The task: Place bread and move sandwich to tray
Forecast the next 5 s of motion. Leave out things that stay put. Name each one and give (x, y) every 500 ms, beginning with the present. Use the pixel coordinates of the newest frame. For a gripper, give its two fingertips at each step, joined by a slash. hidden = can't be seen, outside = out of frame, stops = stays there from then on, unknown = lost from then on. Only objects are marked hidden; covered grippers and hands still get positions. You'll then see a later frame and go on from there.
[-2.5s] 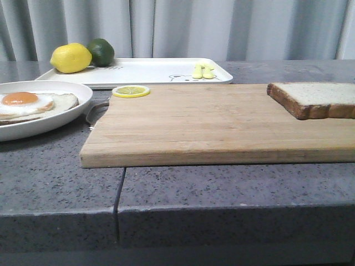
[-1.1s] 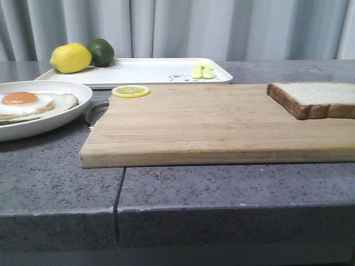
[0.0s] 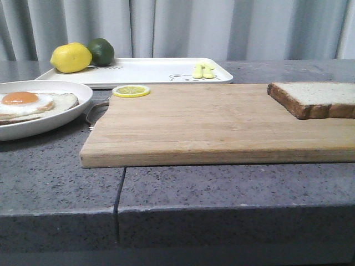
top bread slice: (318, 100) (318, 100) (318, 100) (318, 100) (318, 100) (317, 99) (312, 33) (210, 19) (84, 23) (25, 48) (10, 65)
robot's right gripper: outside outside outside outside outside outside outside outside outside (47, 9)/(56, 19) (43, 47)/(53, 56)

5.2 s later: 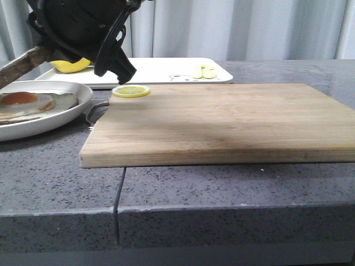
top bread slice: (12, 71) (21, 82) (28, 87) (33, 90) stops
robot's right gripper: (46, 47)/(55, 56) (53, 65)/(65, 75) (44, 60)/(81, 89) (65, 29)/(102, 58) outside outside outside outside stops

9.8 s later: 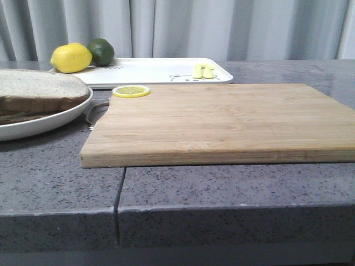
top bread slice: (34, 90) (38, 87) (43, 57) (60, 19) (88, 15) (117, 19) (141, 26) (141, 43) (141, 54) stops
white round plate: (17, 110) (22, 107) (32, 78) (52, 39) (80, 33) (108, 36) (132, 42) (133, 57) (131, 66) stops
bottom bread slice: (28, 109) (31, 106) (38, 77) (53, 37) hidden hidden hidden (136, 55) (136, 65) stops
robot's left gripper: outside outside outside outside outside outside (104, 16)/(105, 15) (108, 31)/(109, 30) (107, 41)/(108, 41) (105, 43)/(106, 43) (108, 45)/(109, 44)

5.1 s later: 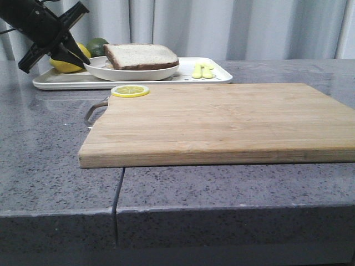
robot's left gripper: (108, 45)/(109, 44) (108, 45)/(109, 44) (102, 51)/(114, 38) (92, 33)/(106, 18) outside outside outside outside stops

